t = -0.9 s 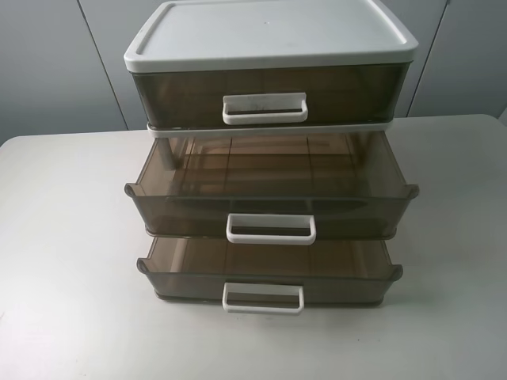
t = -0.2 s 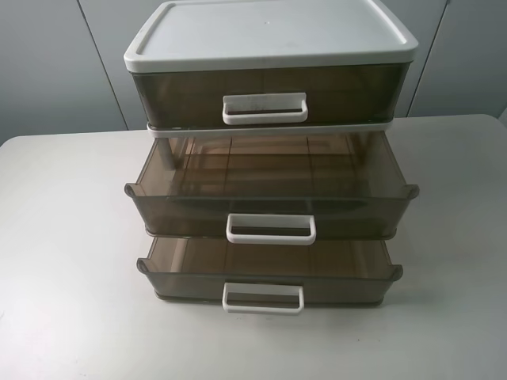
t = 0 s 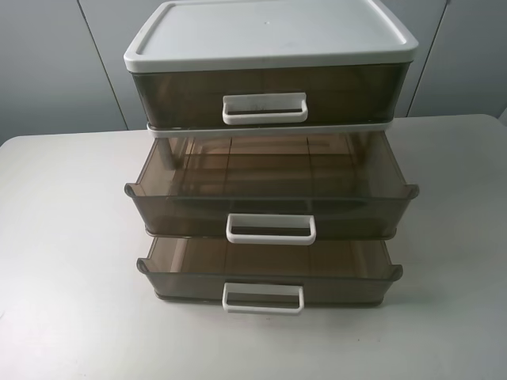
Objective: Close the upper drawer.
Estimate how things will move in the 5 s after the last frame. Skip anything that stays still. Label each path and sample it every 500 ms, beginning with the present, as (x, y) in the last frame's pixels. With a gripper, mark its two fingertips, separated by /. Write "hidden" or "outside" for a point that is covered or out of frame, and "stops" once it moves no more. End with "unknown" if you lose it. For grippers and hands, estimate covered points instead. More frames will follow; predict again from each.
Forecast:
translucent brown drawer with white handle: (271, 185) (271, 185) (271, 185) (271, 185) (271, 184) (270, 179) (270, 174) (269, 167) (269, 158) stops
black robot gripper: outside outside outside outside (255, 175)/(251, 269) (256, 171)/(254, 264) (257, 168)/(256, 259) (259, 162)/(259, 252) (258, 149)/(256, 237) (258, 144)/(250, 230) (259, 152)/(246, 238)

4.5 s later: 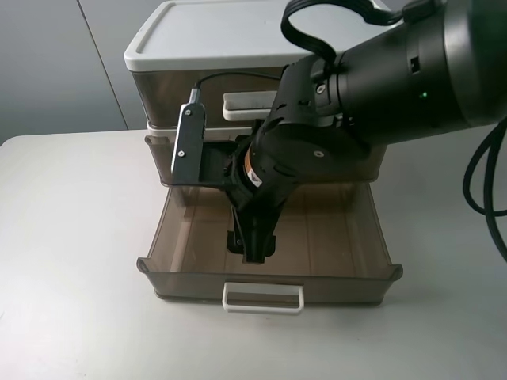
black robot gripper: (258, 144)/(250, 230) (259, 152)/(246, 238) (260, 159)/(242, 245) (264, 158)/(245, 243) (271, 150)/(253, 234) (269, 147)/(251, 230) (269, 145)/(246, 225) (273, 148)/(253, 236) (393, 168)/(355, 272) outside outside

